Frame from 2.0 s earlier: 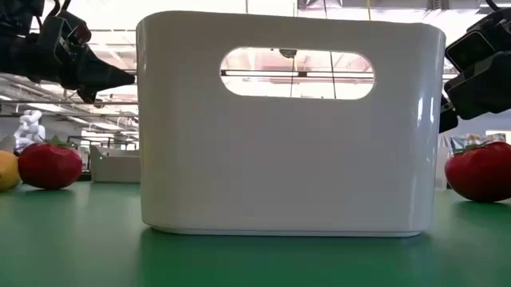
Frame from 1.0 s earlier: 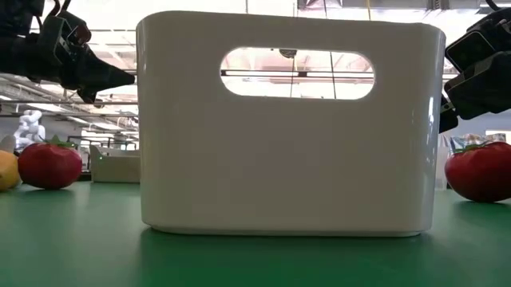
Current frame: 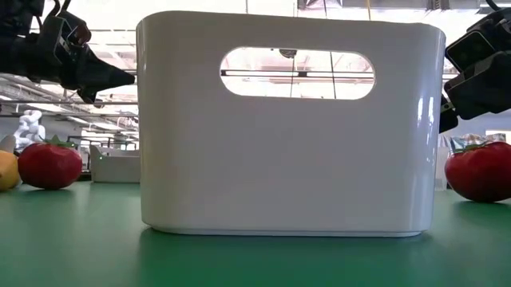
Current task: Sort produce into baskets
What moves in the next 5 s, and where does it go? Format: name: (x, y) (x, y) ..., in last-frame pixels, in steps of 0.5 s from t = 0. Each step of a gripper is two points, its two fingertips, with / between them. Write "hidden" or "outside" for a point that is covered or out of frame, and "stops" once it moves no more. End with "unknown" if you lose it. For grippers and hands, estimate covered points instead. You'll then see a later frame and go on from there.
left gripper: (134, 80)/(133, 77) (134, 80)/(133, 77) (135, 79)/(133, 76) (135, 78)/(134, 75) (135, 56)/(133, 53) (133, 11)/(130, 10) (141, 8)/(136, 6) (124, 58)/(129, 37) (70, 102)/(85, 112) (52, 134)/(71, 138) (49, 154)/(68, 154)
right gripper: (393, 108)/(396, 105) (388, 91)/(391, 88) (380, 67)/(384, 64) (365, 34)/(368, 31) (335, 17)/(340, 14) (312, 19)/(323, 17) (308, 18)/(316, 17) (307, 18)/(315, 18) (308, 21)/(321, 20) stops

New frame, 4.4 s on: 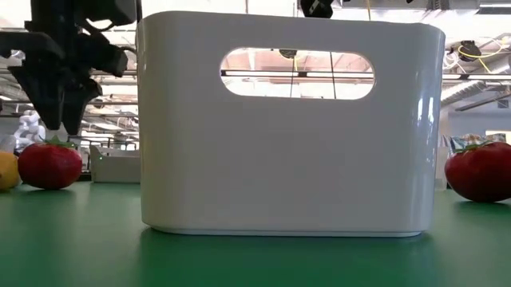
red tomato: (50, 165) (50, 166) (61, 167) (62, 167) (77, 161) (75, 164) (82, 166) (97, 167) stops
left gripper: (54, 129)/(73, 134) (46, 151)/(65, 153) (61, 162)/(79, 159) (65, 163)/(81, 160) (85, 137)/(94, 136) (89, 116)/(102, 115) (85, 110)/(100, 110) (75, 125)/(88, 126) (77, 132)/(90, 133) (81, 132)/(97, 134) (81, 146)/(103, 149)

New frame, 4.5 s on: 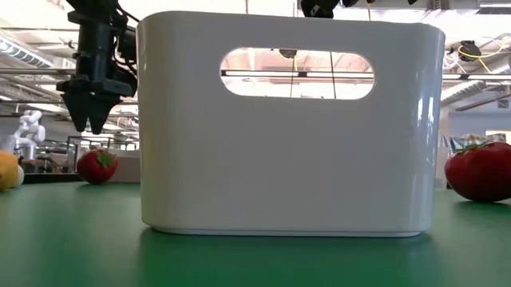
red tomato: (97, 167) (98, 167) (99, 167) (99, 167) (105, 160) (126, 129) (128, 150) (131, 166) (141, 165) stops
left gripper: (81, 132)/(97, 134) (81, 146)/(103, 149) (82, 161)/(109, 164) (84, 172)/(113, 176) (91, 165)/(117, 169) (114, 134)/(140, 130) (116, 140)/(144, 136) (119, 144)/(149, 142) (134, 139)/(163, 136) (168, 123)/(195, 122) (188, 143)/(218, 141)
right gripper: (309, 26)/(322, 25) (309, 26)/(322, 25) (309, 26)/(322, 25) (309, 26)/(322, 25) (309, 26)/(322, 25) (309, 26)/(322, 25) (309, 26)/(322, 25) (309, 26)/(322, 25) (309, 26)/(322, 25) (314, 25)/(327, 24) (330, 22)/(343, 22)

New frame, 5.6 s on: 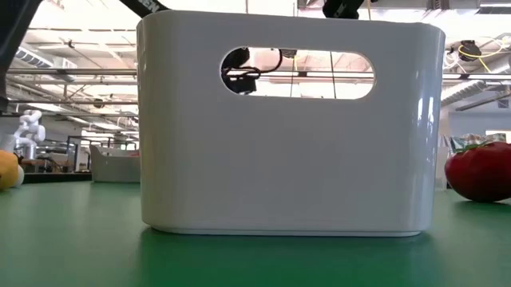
red tomato: hidden hidden hidden hidden hidden (148, 124) (143, 133) (138, 138) (142, 138) hidden hidden
left gripper: (194, 158)/(223, 155) (192, 167)/(220, 166) (188, 175)/(215, 175) (189, 175)/(213, 175) (168, 156)/(192, 155) (146, 137)/(171, 136) (132, 136)/(157, 135) (125, 140)/(151, 139) (130, 140)/(156, 138) (140, 141)/(165, 139) (147, 146)/(172, 143)

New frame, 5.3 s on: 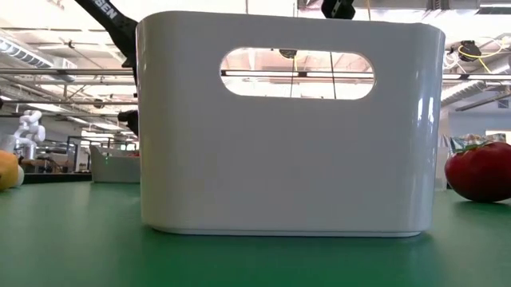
left gripper: (149, 151)/(174, 149) (144, 151)/(174, 149) (129, 127)/(154, 121) (116, 100)/(132, 91) (110, 64)/(107, 54) outside outside outside outside (0, 151)/(0, 151) (0, 159)/(0, 157)
right gripper: (331, 23)/(343, 22) (331, 23)/(343, 22) (331, 23)/(343, 22) (336, 22)/(348, 21) (361, 15)/(370, 15) (374, 11)/(382, 10) (377, 10)/(385, 8) (375, 10)/(383, 8) (374, 9)/(382, 7) stops

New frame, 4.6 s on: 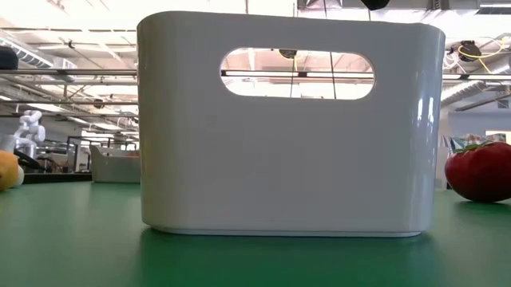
red tomato: hidden hidden hidden (69, 47) (114, 80) (133, 119) (134, 131) (133, 149) (131, 165) stops
left gripper: (0, 151)/(0, 151) (0, 161)/(0, 158) (26, 103)/(42, 98) (51, 45)/(83, 38) (102, 80)/(129, 76) (124, 119)/(146, 116) (125, 131)/(145, 129) (127, 134)/(152, 132) (147, 126)/(175, 124) (198, 108)/(219, 105) (266, 89)/(270, 87)
right gripper: (371, 10)/(379, 9) (370, 11)/(378, 10) (363, 17)/(371, 16) (355, 23)/(364, 22) (344, 25)/(355, 24) (349, 26)/(359, 25) (375, 22)/(382, 22) (384, 21)/(391, 20) (385, 21)/(393, 20) (400, 19)/(408, 18) (425, 13)/(431, 11)

